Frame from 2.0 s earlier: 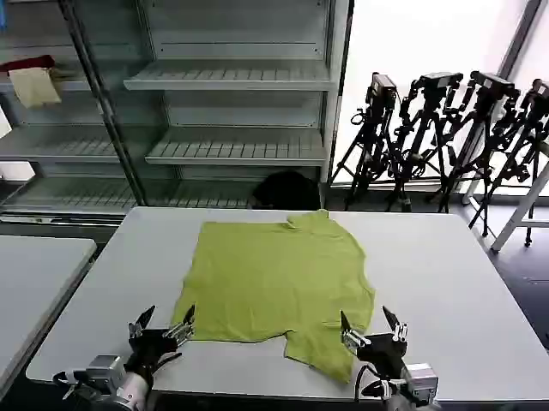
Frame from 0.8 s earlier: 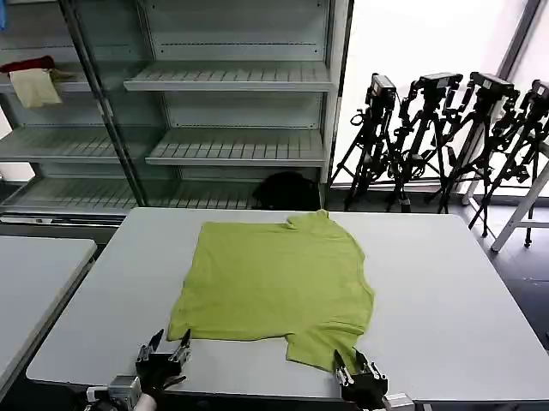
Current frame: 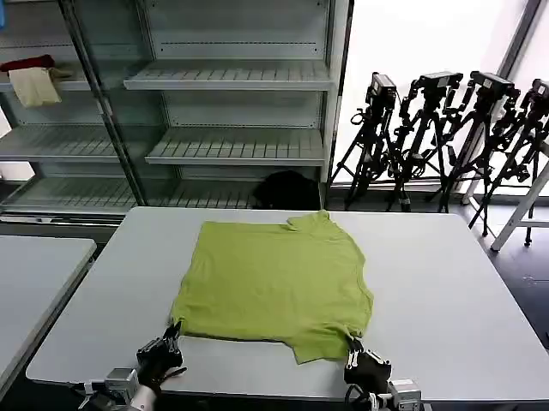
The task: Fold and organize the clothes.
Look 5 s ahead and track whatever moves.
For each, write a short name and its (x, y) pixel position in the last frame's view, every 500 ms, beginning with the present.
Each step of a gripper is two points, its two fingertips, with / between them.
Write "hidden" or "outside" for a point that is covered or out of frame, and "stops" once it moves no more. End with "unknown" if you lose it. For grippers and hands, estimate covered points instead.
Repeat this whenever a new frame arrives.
green T-shirt: (278, 283) (280, 267) (278, 265) (276, 263) (277, 262) (279, 261) (279, 261) (279, 262) (280, 262) (282, 263) (279, 268)
robot's left gripper: (179, 315)/(179, 315) (183, 286)/(183, 286) (174, 281)/(204, 279) (173, 279)/(203, 278) (173, 285)/(203, 284) (173, 288)/(203, 288) (171, 290)/(202, 290) (172, 290)/(202, 291) (188, 294)/(188, 294) (192, 291)/(192, 291) (184, 291)/(184, 291)
robot's right gripper: (347, 316)/(347, 316) (342, 277)/(342, 277) (322, 265)/(352, 263) (328, 262)/(358, 260) (352, 267)/(382, 266) (365, 264)/(396, 264) (357, 279)/(385, 277) (362, 293)/(363, 293) (361, 295)/(361, 295) (359, 296)/(359, 296) (356, 301)/(356, 301)

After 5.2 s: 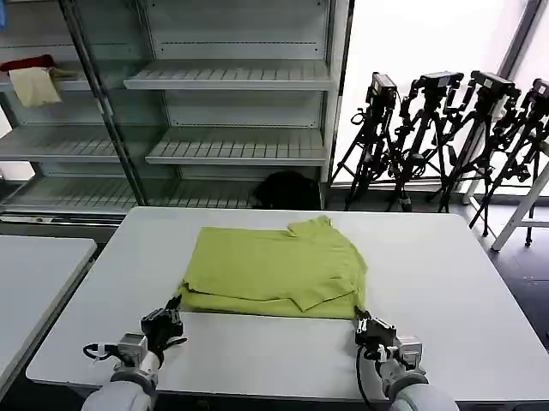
green T-shirt: (277, 271) (264, 289) (254, 307) (252, 307) (251, 307) (251, 307) (251, 307) (251, 307) (248, 307) stops
robot's left gripper: (178, 297)/(178, 297) (147, 331)/(147, 331) (121, 339)/(158, 339) (110, 313)/(149, 313) (138, 264)/(171, 265) (147, 246)/(175, 248) (151, 249)/(178, 254) (163, 255)/(184, 258) (176, 261)/(180, 262) (180, 263)/(181, 263) (180, 260)/(181, 260)
robot's right gripper: (353, 307)/(353, 307) (346, 331)/(346, 331) (325, 335)/(359, 332) (329, 309)/(363, 307) (306, 250)/(336, 247) (296, 233)/(322, 230) (298, 232)/(323, 229) (299, 235)/(324, 232) (297, 240)/(320, 236) (300, 241)/(300, 241) (301, 239)/(301, 239)

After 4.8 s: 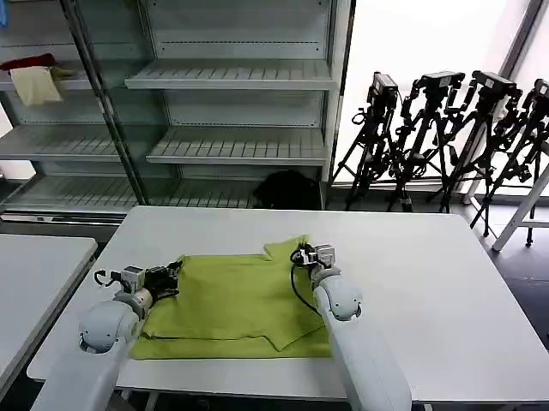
green T-shirt: (245, 306) (245, 304) (246, 306) (244, 317) (246, 324) (248, 324) (249, 324) (251, 324) (253, 324) (253, 323) (235, 320)
robot's left gripper: (182, 262)/(182, 262) (177, 254)/(177, 254) (177, 258)/(177, 258) (168, 281)/(168, 281) (166, 298)/(166, 298) (156, 297)/(184, 306) (143, 293)/(174, 298) (134, 312)/(166, 311) (158, 320)/(159, 320) (168, 319)/(168, 319) (124, 297)/(124, 297)
robot's right gripper: (300, 241)/(300, 241) (304, 232)/(304, 232) (313, 244)/(313, 244) (315, 272)/(315, 272) (316, 294)/(316, 294) (311, 304)/(342, 295) (323, 289)/(355, 281) (329, 250)/(363, 246) (329, 247)/(363, 244) (332, 245)/(366, 243) (337, 245)/(370, 243)

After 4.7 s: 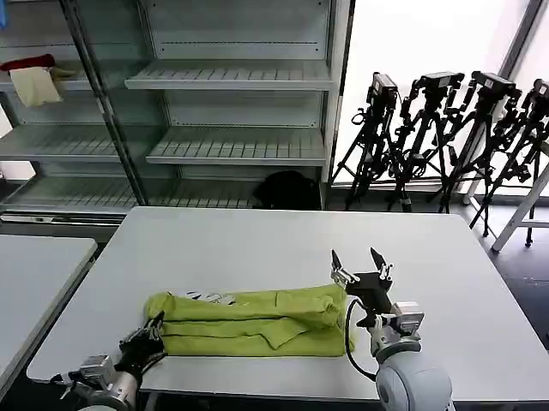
green T-shirt: (253, 322) (223, 319) (192, 316) (177, 315) (182, 317) (188, 318) stops
robot's left gripper: (160, 310)/(160, 310) (87, 285)/(87, 285) (95, 266)/(95, 266) (191, 292)/(191, 292) (204, 296)/(235, 305) (226, 300)/(256, 306) (215, 282)/(247, 285) (153, 286)/(185, 288) (138, 297)/(169, 299) (157, 305)/(158, 305) (163, 305)/(163, 305)
robot's right gripper: (335, 245)/(368, 243) (338, 247)/(370, 246) (340, 251)/(372, 250) (341, 254)/(374, 253) (337, 256)/(369, 255) (336, 254)/(368, 252) (334, 254)/(366, 252) (331, 258)/(362, 255) stops

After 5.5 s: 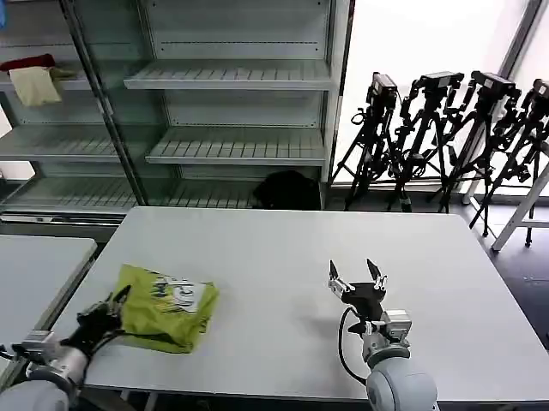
green T-shirt: (163, 309) (80, 276) (134, 299) (206, 297) (228, 306) stops
robot's left gripper: (127, 285)/(127, 285) (64, 242)/(64, 242) (170, 285)/(171, 285) (230, 275)/(259, 292) (246, 252)/(278, 266) (201, 241)/(235, 251) (188, 244)/(222, 252) (184, 248)/(219, 255) (185, 249)/(220, 256) stops
robot's right gripper: (332, 255)/(364, 254) (337, 260)/(369, 259) (351, 276)/(381, 275) (342, 270)/(373, 268) (306, 272)/(336, 271) (273, 295)/(296, 295) (277, 304)/(277, 304) (284, 296)/(284, 296) (271, 299)/(297, 302) (275, 306)/(275, 306) (277, 301)/(277, 301)

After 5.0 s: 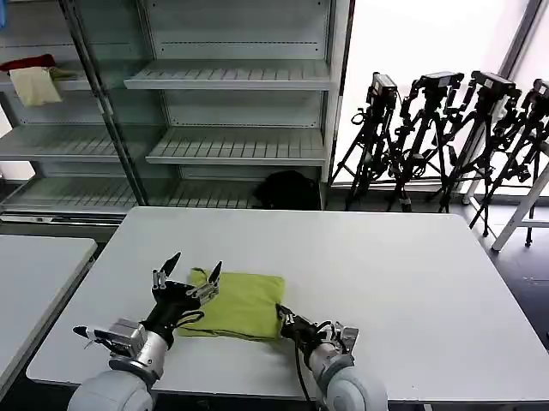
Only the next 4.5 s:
green T-shirt: (230, 305) (231, 305) (231, 305) (231, 305) (244, 303) (262, 300) (273, 300) stops
robot's left gripper: (184, 253)/(219, 260) (185, 255)/(220, 262) (186, 260)/(220, 267) (187, 260)/(221, 267) (187, 262)/(221, 269) (188, 260)/(223, 267) (190, 262)/(224, 269) (171, 251)/(205, 256) (140, 252)/(174, 253) (137, 259)/(170, 261)
robot's right gripper: (277, 301)/(277, 301) (298, 288)/(298, 288) (272, 297)/(298, 299) (276, 304)/(276, 304) (279, 296)/(279, 296) (304, 289)/(304, 289) (304, 290)/(330, 290) (349, 263)/(381, 259) (400, 247)/(434, 241) (411, 249)/(444, 243)

